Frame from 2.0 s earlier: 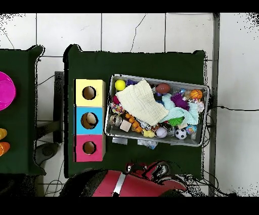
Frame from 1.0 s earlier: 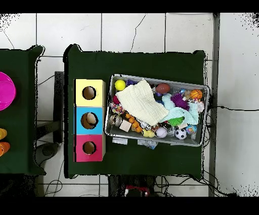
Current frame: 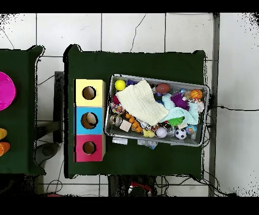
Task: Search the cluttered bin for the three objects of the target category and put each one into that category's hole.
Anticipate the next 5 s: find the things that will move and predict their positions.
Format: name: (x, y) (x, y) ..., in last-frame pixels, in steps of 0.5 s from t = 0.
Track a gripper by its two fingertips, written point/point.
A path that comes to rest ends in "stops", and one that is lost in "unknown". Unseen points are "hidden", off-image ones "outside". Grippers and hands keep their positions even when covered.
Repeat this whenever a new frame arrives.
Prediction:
robot gripper: (140, 180)/(144, 181) (140, 175)/(144, 176) (139, 171)/(143, 172) (137, 166)/(142, 167) (138, 161)/(142, 163) (140, 158)/(144, 160) (140, 158)/(144, 159) (141, 151)/(146, 153) (138, 150)/(142, 151) (134, 156)/(138, 157) (130, 169)/(134, 170)

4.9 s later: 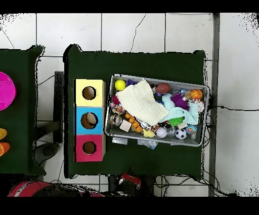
robot gripper: (131, 167)/(135, 168) (122, 182)/(126, 181) (117, 186)/(120, 183) (116, 183)/(120, 181) (115, 181)/(119, 178) (115, 176)/(119, 173) (117, 166)/(120, 163) (116, 157)/(119, 154) (115, 151)/(119, 148) (116, 152)/(119, 149) (119, 155)/(123, 154)

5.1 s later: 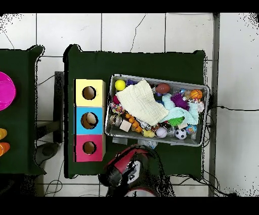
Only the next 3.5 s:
robot gripper: (119, 156)/(123, 154) (125, 158)/(129, 157) (132, 154)/(136, 155) (136, 149)/(141, 150) (139, 146)/(143, 148) (142, 147)/(146, 149) (144, 149)/(148, 151) (144, 149)/(148, 152)

